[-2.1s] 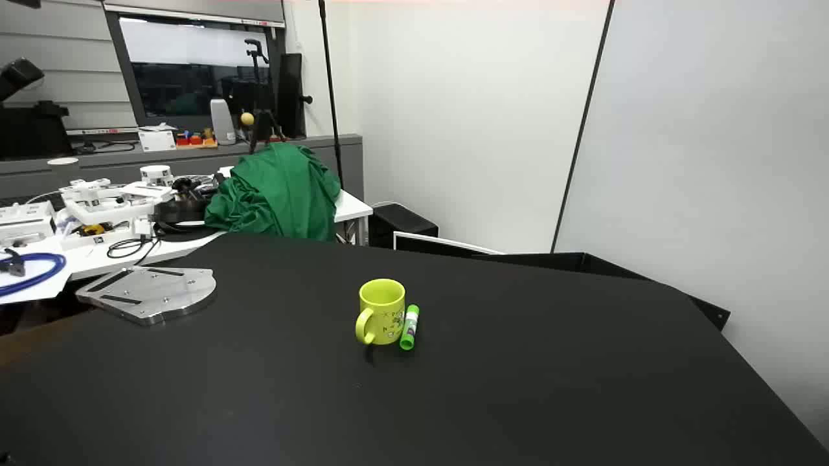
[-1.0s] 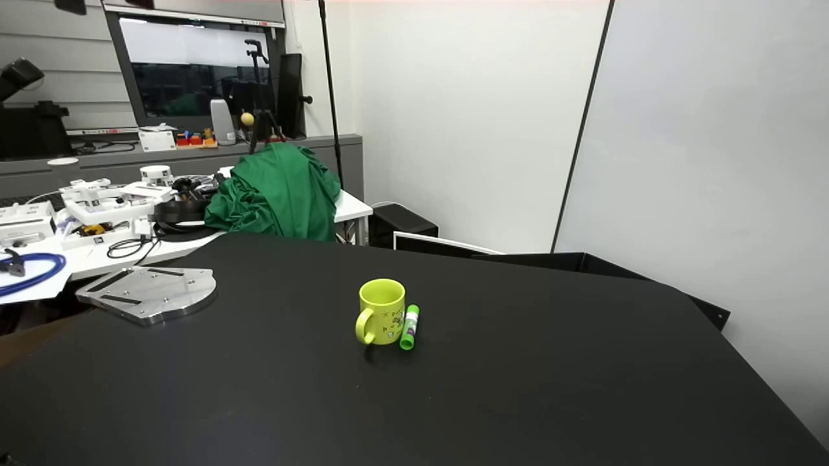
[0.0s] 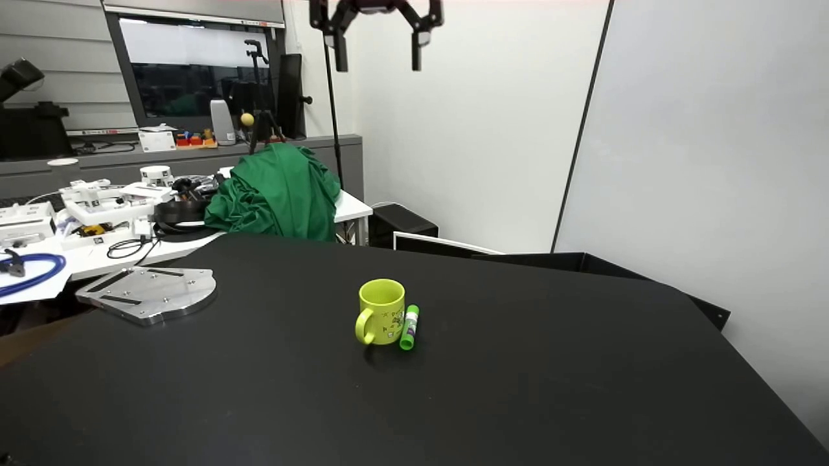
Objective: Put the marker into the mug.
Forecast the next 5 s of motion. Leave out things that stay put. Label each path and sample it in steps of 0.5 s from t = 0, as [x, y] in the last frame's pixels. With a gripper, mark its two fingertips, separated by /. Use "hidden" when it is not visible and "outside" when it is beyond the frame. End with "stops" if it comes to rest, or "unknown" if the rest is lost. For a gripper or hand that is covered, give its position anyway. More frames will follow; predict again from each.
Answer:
gripper: [416, 70]/[348, 71] [486, 123]/[420, 123] [497, 157]/[439, 157] [486, 191]/[434, 190] [477, 215]/[427, 212] [477, 215]/[427, 212] [476, 246]/[426, 242] [477, 280]/[428, 276] [494, 310]/[445, 307] [499, 325]/[449, 323] [485, 321]/[437, 318]

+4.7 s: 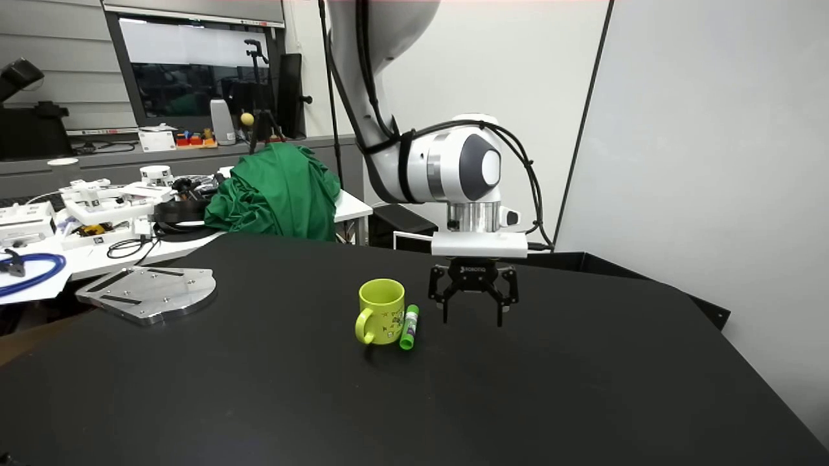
lime green mug: [381, 312] [381, 312] [381, 312] [380, 312] [378, 312] [370, 310] [360, 308] stops
gripper: [497, 323]/[449, 321] [478, 321]/[432, 317] [469, 319]/[424, 315] [460, 322]/[415, 318] [459, 321]/[414, 317] [449, 318]/[405, 314] [437, 314]/[394, 311] [448, 317]/[404, 314] [455, 328]/[410, 325] [452, 336]/[408, 333] [450, 335]/[406, 332]

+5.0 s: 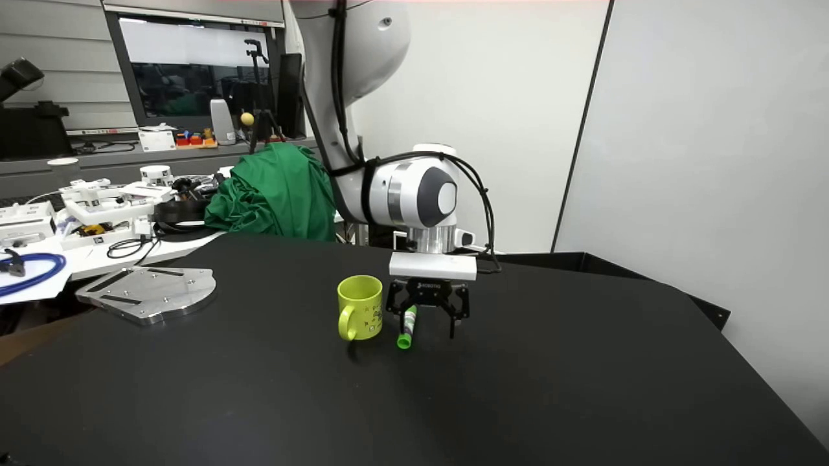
green marker: [407, 326] [403, 325] [408, 325] [416, 325] [426, 308] [431, 283] [405, 256] [360, 262] [358, 276] [356, 289] [359, 303]
gripper: [450, 335]/[406, 332] [442, 333]/[398, 330] [439, 335]/[398, 333] [429, 340]/[410, 339] [434, 338]/[420, 337] [440, 295]/[425, 294] [410, 264]/[395, 261] [355, 258]/[341, 254] [347, 268]/[334, 263] [351, 286]/[339, 281] [358, 276]/[332, 266]

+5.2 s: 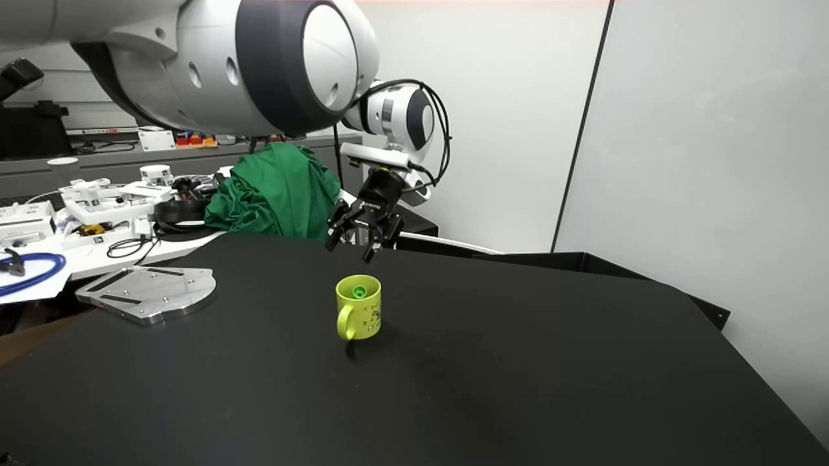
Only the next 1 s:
gripper: [363, 263]/[330, 252] [384, 216]/[344, 210] [398, 190]/[360, 188]

